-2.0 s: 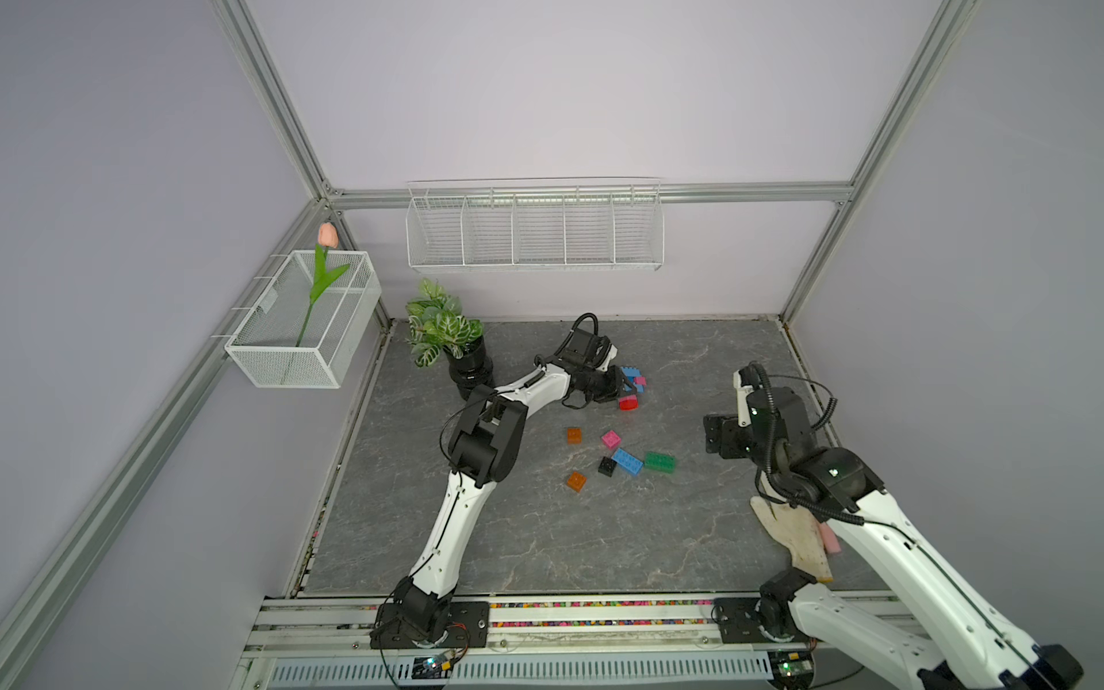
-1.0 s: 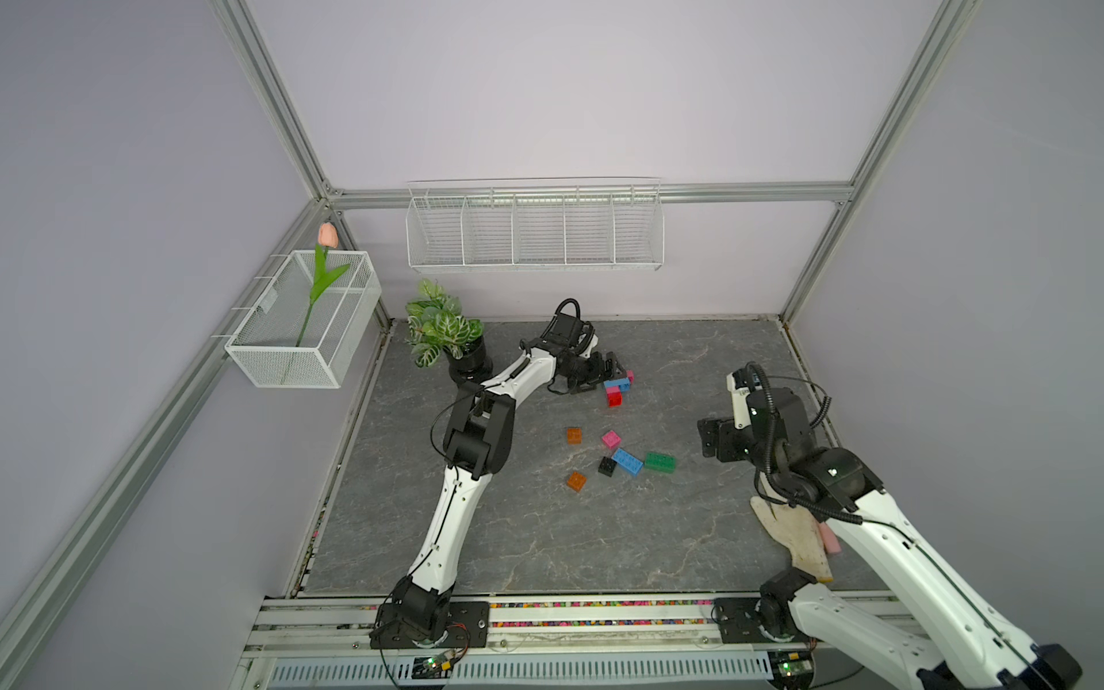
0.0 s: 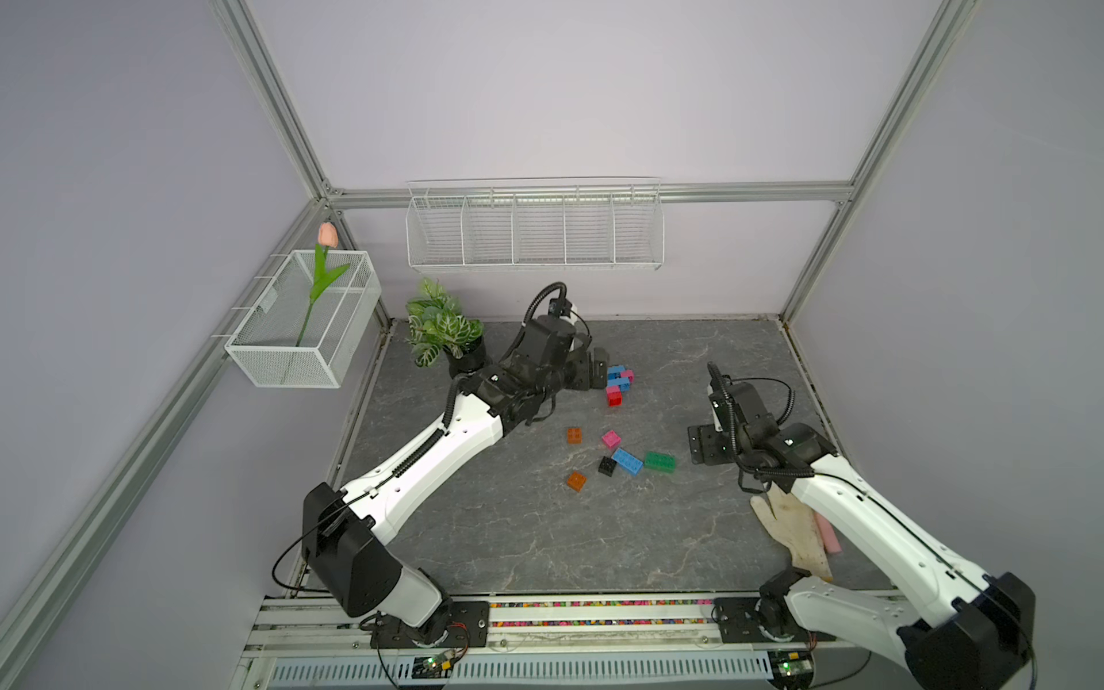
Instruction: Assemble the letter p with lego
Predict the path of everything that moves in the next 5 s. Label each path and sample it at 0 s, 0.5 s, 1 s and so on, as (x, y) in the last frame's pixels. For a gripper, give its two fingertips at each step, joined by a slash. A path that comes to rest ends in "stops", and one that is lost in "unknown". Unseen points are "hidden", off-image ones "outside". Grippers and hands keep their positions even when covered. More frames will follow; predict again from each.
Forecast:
robot's left gripper: (562, 357)/(608, 360) (527, 427)/(570, 432) (551, 425)/(583, 427) (561, 433)/(589, 435) (566, 434)/(585, 435) (568, 434)/(582, 435) (568, 434)/(581, 436) (573, 469)/(586, 477) stops

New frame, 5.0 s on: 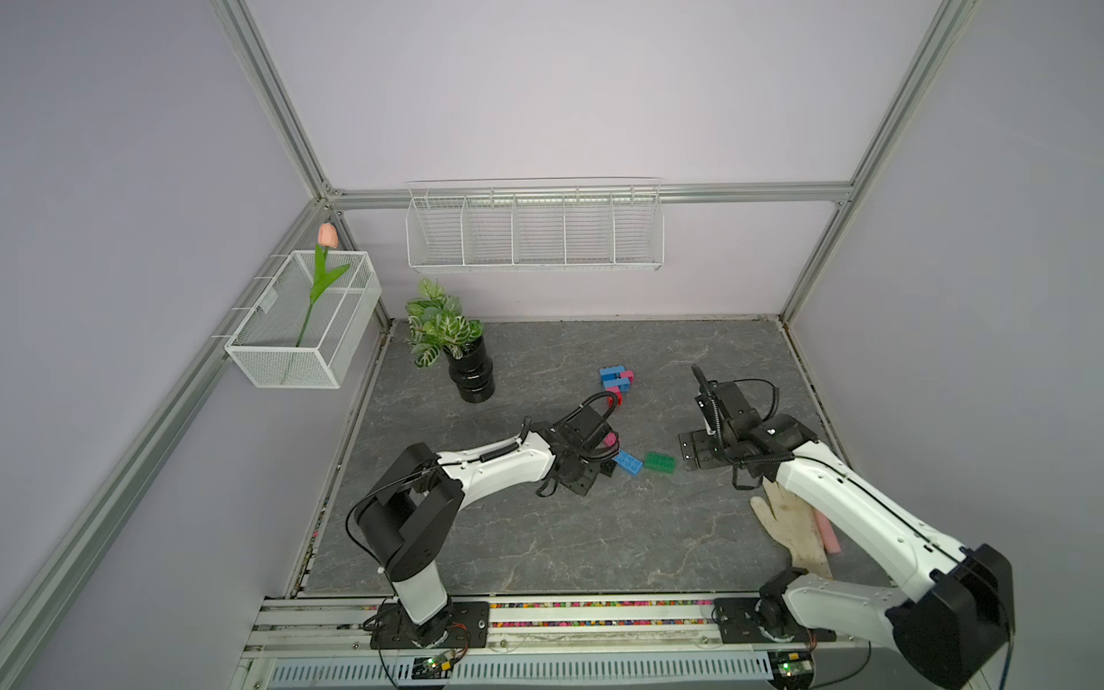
long green lego brick: (659, 462) (659, 462) (659, 462) (659, 462) (659, 462) (659, 462) (659, 462) (660, 462) (657, 460) (644, 458) (614, 463)
robot's left gripper: (573, 472)/(585, 480) (578, 472)/(589, 479) (585, 466)/(597, 473) (578, 463)/(589, 470) (571, 458)/(591, 469) (579, 428)/(602, 439) (569, 433)/(592, 443) (567, 434)/(590, 443) (566, 433)/(589, 441) (522, 432)/(544, 432) (492, 434)/(514, 429)
robot's right gripper: (688, 446)/(735, 439) (688, 447)/(735, 440) (688, 447)/(734, 440) (688, 448)/(734, 441) (684, 452)/(728, 443) (664, 482)/(698, 467) (648, 462)/(674, 448) (648, 455)/(665, 445) (649, 453)/(660, 447) (629, 450)/(639, 443) (579, 464)/(587, 453)

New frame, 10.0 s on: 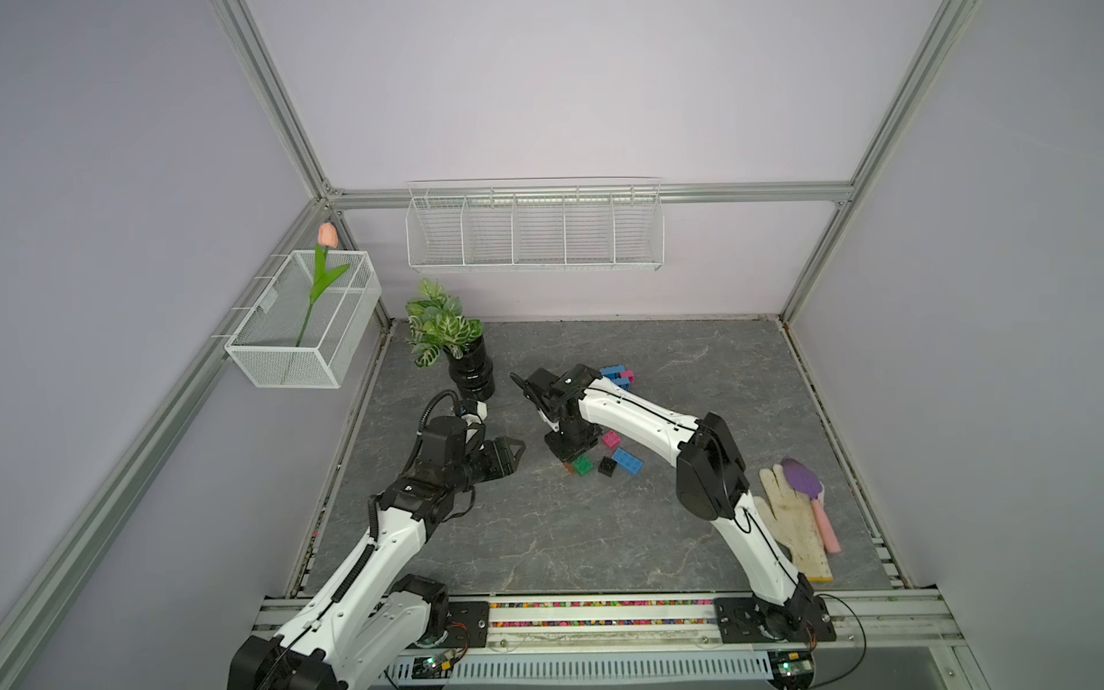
long green lego brick: (578, 462) (588, 455) (605, 443) (650, 440) (648, 439) (646, 438) (642, 438) (638, 438) (631, 439) (615, 445) (598, 450)
robot's right gripper: (568, 455)/(578, 448) (576, 444)/(586, 437) (595, 433)/(605, 425) (641, 432)/(651, 426) (636, 432)/(652, 426) (635, 426)/(651, 421) (635, 427)/(650, 422) (637, 428)/(648, 425) (612, 424)/(622, 417) (588, 433)/(596, 423) (576, 442)/(584, 432)

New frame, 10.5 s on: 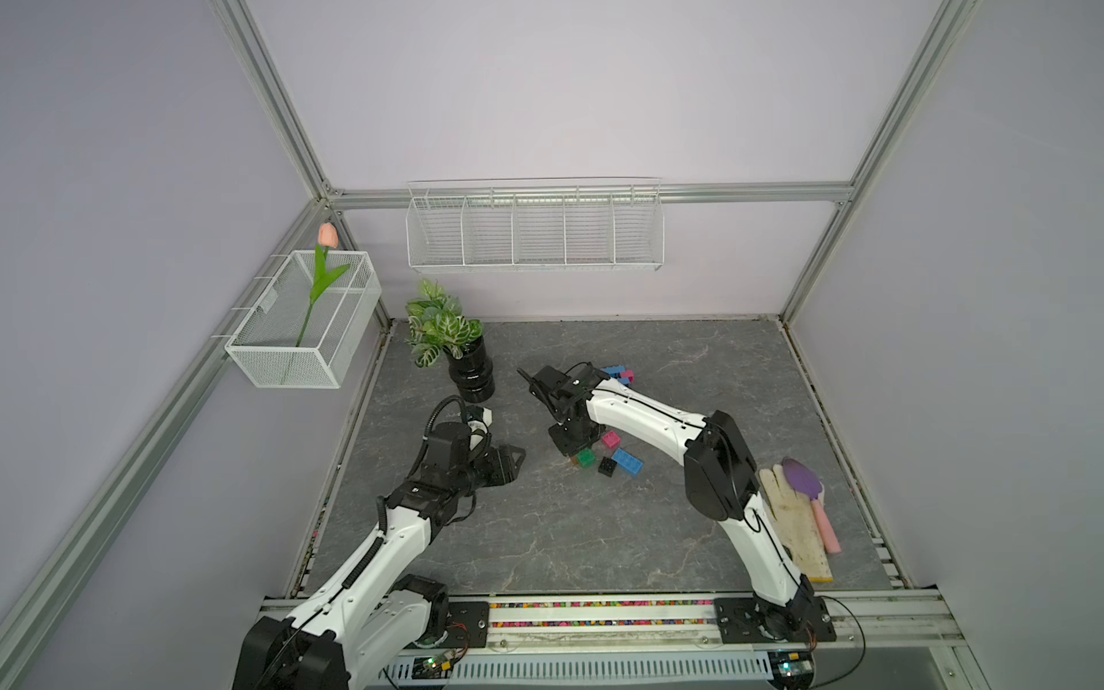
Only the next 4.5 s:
robot's right gripper: (570, 446)/(581, 439) (568, 446)/(577, 436) (562, 460)/(577, 440) (593, 436)/(614, 420) (604, 441)/(622, 429) stops

